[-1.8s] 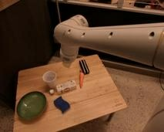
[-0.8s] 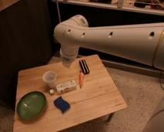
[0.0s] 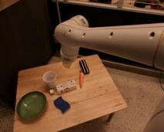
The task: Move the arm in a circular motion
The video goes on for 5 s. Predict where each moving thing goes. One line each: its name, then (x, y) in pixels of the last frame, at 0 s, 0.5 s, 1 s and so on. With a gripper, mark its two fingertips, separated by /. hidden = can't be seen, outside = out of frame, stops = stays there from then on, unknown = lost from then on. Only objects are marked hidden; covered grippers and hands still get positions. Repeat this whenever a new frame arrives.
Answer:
robot's right gripper: (68, 66)/(67, 68) (69, 75)/(68, 77) (64, 79)/(63, 80) (55, 82)/(55, 84) (59, 69)/(58, 70) (70, 56)/(70, 58) (87, 55)/(87, 57) (103, 63)/(103, 65) (113, 83)/(112, 84) (101, 96)/(101, 98) (75, 100)/(75, 102)

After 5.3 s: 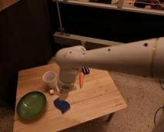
robot's right gripper: (61, 98)/(61, 100) (54, 84)/(54, 85) (64, 70)/(64, 71) (83, 61)/(83, 62) (101, 65)/(101, 67) (105, 80)/(105, 82) (86, 90)/(86, 93) (62, 92)/(62, 94) (48, 86)/(48, 87) (52, 72)/(52, 73) (69, 63)/(69, 64)

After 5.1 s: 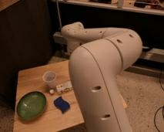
robot's right gripper: (73, 62)/(72, 64) (90, 65)/(89, 66) (101, 75)/(100, 77) (92, 90)/(91, 92) (67, 96)/(66, 98) (52, 90)/(52, 92) (58, 77)/(58, 78) (70, 64)/(70, 66) (88, 63)/(88, 64) (104, 70)/(103, 72) (103, 85)/(102, 87)

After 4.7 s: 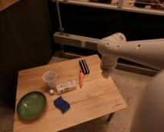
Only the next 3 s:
robot's right gripper: (106, 76)/(105, 77) (95, 92)/(95, 93) (69, 97)/(69, 99) (54, 90)/(54, 92) (54, 74)/(54, 76) (68, 64)/(68, 65) (86, 62)/(85, 64)

